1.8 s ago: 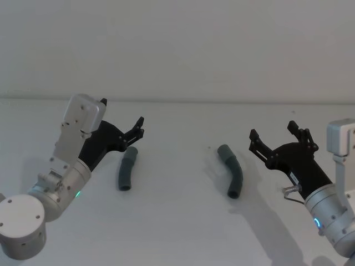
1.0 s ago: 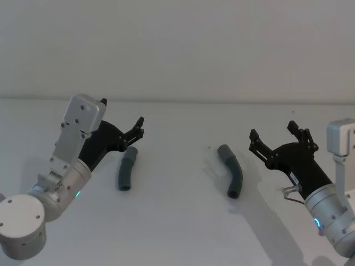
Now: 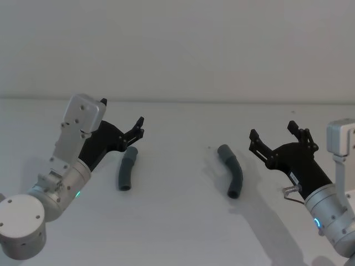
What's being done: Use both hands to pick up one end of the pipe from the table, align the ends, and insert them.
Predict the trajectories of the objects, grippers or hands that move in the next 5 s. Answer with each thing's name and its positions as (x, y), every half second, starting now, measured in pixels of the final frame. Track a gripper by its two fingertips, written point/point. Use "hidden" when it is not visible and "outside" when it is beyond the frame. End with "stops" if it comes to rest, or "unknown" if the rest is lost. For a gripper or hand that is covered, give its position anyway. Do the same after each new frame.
robot's left gripper: (107, 101)/(141, 120) (107, 101)/(142, 120) (110, 111)/(145, 129) (109, 132)/(143, 148) (101, 140)/(135, 155) (101, 149)/(135, 162) (104, 154)/(137, 166) (109, 153)/(141, 166) (113, 152)/(144, 164) (116, 153)/(145, 164) (124, 155)/(139, 161)

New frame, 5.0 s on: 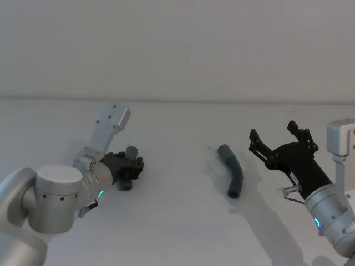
robot's right gripper: (253, 130)/(291, 121) (253, 130)/(291, 121) (253, 130)/(291, 121) (253, 131)/(290, 122) (239, 144)/(274, 133) (225, 161)/(258, 149) (220, 170)/(252, 158) (221, 164)/(253, 155) (221, 165)/(254, 157) (220, 166)/(252, 159) (219, 168)/(251, 162)

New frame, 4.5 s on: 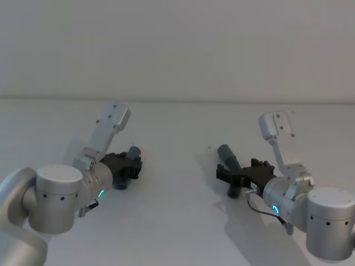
gray pipe with white connector: (128, 165) (128, 165) (128, 165) (128, 165) (128, 165) (128, 165) (129, 159) (132, 150) (135, 148) (137, 157) (136, 161)
gray corrugated pipe with socket: (234, 171) (234, 171) (234, 171) (233, 171) (232, 172) (231, 173) (231, 164) (233, 150) (233, 142) (228, 144) (227, 163)
robot's left gripper: (126, 156)/(138, 160) (126, 156)/(138, 160) (126, 156)/(138, 160) (126, 156)/(138, 160) (126, 156)/(138, 160) (126, 156)/(138, 160) (126, 156)/(138, 160) (129, 141)/(140, 146) (139, 135)/(150, 142) (141, 149)/(149, 158) (139, 155)/(146, 166)
robot's right gripper: (220, 166)/(252, 159) (219, 168)/(251, 162) (217, 170)/(249, 163) (215, 171)/(245, 164) (221, 170)/(237, 166) (227, 170)/(232, 168) (227, 169)/(232, 167) (230, 147)/(235, 146) (230, 137)/(235, 134) (226, 146)/(231, 142) (225, 164)/(228, 158)

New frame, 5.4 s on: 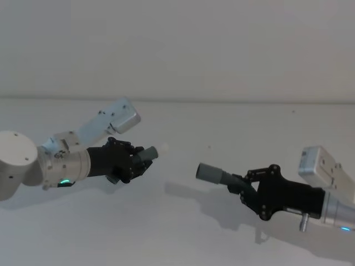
gray pipe with white connector: (137, 160) (142, 165) (146, 172) (150, 178) (152, 182) (151, 185) stops
gray corrugated pipe with socket: (229, 182) (230, 186) (228, 190) (225, 193) (223, 191) (223, 190) (224, 191) (224, 192) stops
robot's left gripper: (143, 152)/(149, 163) (151, 156)/(156, 168) (155, 167)/(158, 180) (158, 172)/(160, 185) (160, 177)/(161, 191) (160, 180)/(161, 194) stops
robot's right gripper: (229, 185)/(231, 179) (232, 193)/(234, 186) (228, 193)/(230, 186) (225, 197)/(227, 191) (224, 194)/(226, 187) (224, 193)/(225, 187) (224, 195)/(226, 188) (224, 196)/(226, 189) (224, 198)/(226, 191) stops

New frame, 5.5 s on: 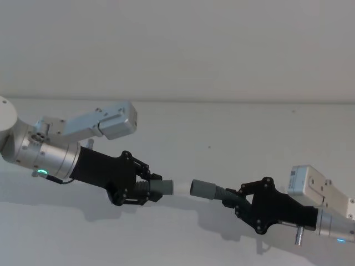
gray pipe with white connector: (150, 187) (151, 189) (150, 190) (149, 192) (148, 194) (146, 195) (145, 194) stops
gray corrugated pipe with socket: (222, 195) (223, 195) (223, 196) (223, 197) (223, 198) (224, 199) (225, 201) (224, 204) (221, 202) (218, 200) (217, 200)
robot's left gripper: (160, 183)/(159, 197) (160, 186)/(160, 200) (160, 186)/(159, 201) (161, 188)/(160, 202) (159, 190)/(157, 205) (156, 191)/(155, 205) (155, 189)/(154, 204) (156, 189)/(155, 203) stops
robot's right gripper: (223, 199)/(225, 193) (223, 199)/(224, 193) (223, 201)/(225, 194) (223, 201)/(225, 194) (223, 202)/(225, 195) (225, 203)/(226, 196) (225, 205)/(227, 198) (225, 208)/(226, 201) (222, 207)/(224, 200) (219, 204)/(220, 197) (217, 205)/(219, 198)

